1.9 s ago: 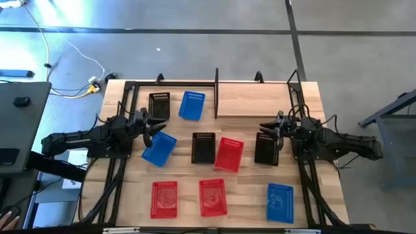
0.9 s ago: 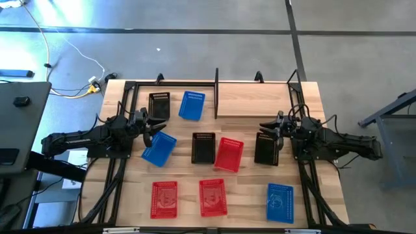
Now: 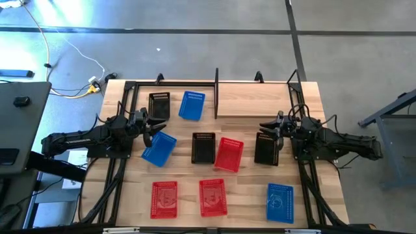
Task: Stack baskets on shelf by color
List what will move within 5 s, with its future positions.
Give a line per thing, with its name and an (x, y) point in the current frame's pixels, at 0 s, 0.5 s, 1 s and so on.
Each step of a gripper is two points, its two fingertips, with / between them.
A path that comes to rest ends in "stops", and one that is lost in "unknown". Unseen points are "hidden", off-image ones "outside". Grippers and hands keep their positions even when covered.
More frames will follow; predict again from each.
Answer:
robot's right gripper: (259, 129)/(259, 125) (259, 129)/(259, 125) (259, 129)/(259, 125) (259, 128)/(259, 125) (265, 120)/(265, 117) (264, 118)/(265, 115) (254, 133)/(254, 130) (242, 150)/(242, 146) (231, 159)/(231, 152) (228, 173)/(228, 166) (227, 174)/(228, 167)

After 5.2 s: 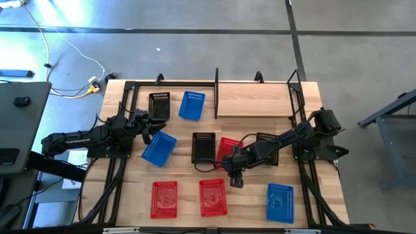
red plastic basket: (229, 155) (228, 155) (238, 142) (248, 128) (261, 113) (273, 103) (277, 103) stops
robot's right gripper: (228, 174)/(228, 168) (230, 172)/(230, 171) (239, 163)/(239, 163) (251, 147)/(251, 147) (264, 123)/(264, 123) (276, 117)/(276, 117) (279, 117)/(279, 117) (280, 114)/(280, 114) (280, 113)/(280, 113) (280, 113)/(280, 113) (281, 113)/(281, 110)

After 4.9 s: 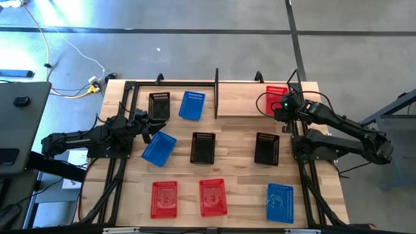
robot's left gripper: (166, 122)/(166, 124) (166, 122)/(166, 124) (166, 122)/(166, 124) (165, 118)/(165, 120) (165, 121)/(164, 125) (160, 125)/(159, 129) (158, 132)/(160, 135) (158, 132)/(161, 134) (151, 134)/(154, 136) (151, 137)/(154, 139) (150, 141)/(153, 142)
robot's right gripper: (280, 114)/(280, 111) (281, 112)/(281, 109) (280, 107)/(282, 104) (280, 96)/(283, 94) (274, 92)/(276, 90) (265, 98)/(267, 96) (257, 105)/(259, 102) (256, 107)/(258, 105) stops

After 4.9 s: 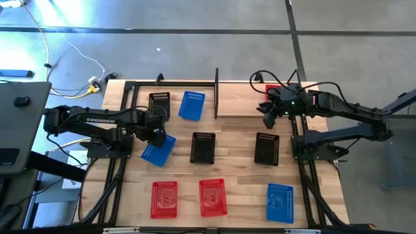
blue plastic basket: (159, 149) (158, 149) (169, 136) (179, 122) (188, 119) (194, 118) (195, 118) (196, 119) (199, 120) (202, 121) (207, 124)
robot's left gripper: (150, 140)/(153, 142) (152, 143)/(152, 143) (165, 130)/(165, 130) (172, 115)/(172, 115) (181, 109)/(181, 109) (185, 110)/(185, 110) (185, 110)/(185, 110) (188, 112)/(188, 112) (191, 116)/(191, 116) (191, 117)/(192, 118) (189, 113)/(193, 116)
robot's right gripper: (257, 109)/(259, 106) (257, 110)/(258, 108) (249, 114)/(250, 111) (235, 113)/(235, 109) (220, 122)/(221, 115) (207, 133)/(207, 126) (197, 141)/(196, 135) (195, 141)/(194, 135) (200, 135)/(200, 130) (200, 136)/(200, 135) (203, 135)/(203, 135)

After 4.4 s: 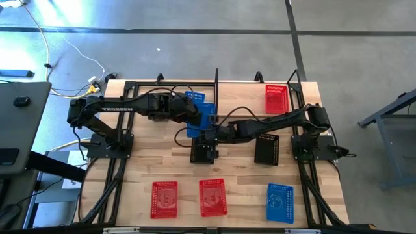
blue plastic basket: (201, 120) (206, 123) (211, 126) (216, 129) (234, 99) (252, 68) (248, 75) (238, 90) (232, 97) stops
robot's left gripper: (191, 117)/(192, 117) (189, 115)/(193, 118) (186, 104)/(189, 108) stops
robot's right gripper: (200, 135)/(200, 135) (202, 136)/(202, 136) (208, 142)/(208, 142) (216, 142)/(216, 142) (231, 116)/(231, 116) (250, 86)/(250, 86) (244, 93)/(244, 93) (239, 102)/(239, 102) (235, 108)/(235, 108) (232, 109)/(232, 109) (230, 109)/(230, 107)

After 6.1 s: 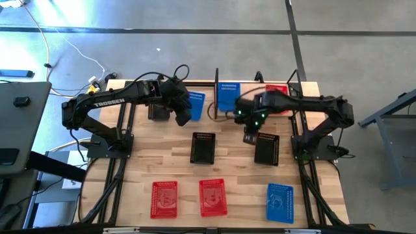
black plastic basket: (266, 149) (266, 149) (266, 149) (266, 149) (266, 149) (266, 149) (263, 145) (258, 139) (253, 134) (253, 115) (254, 98)
robot's right gripper: (247, 135)/(247, 133) (255, 150)/(256, 147) (266, 162)/(267, 159) (276, 152)/(277, 149) (268, 159)/(269, 156) (264, 166)/(266, 161) (266, 168)/(267, 163) (262, 167)/(262, 167) (254, 153)/(254, 153) (255, 127)/(255, 127) (254, 110)/(254, 110)

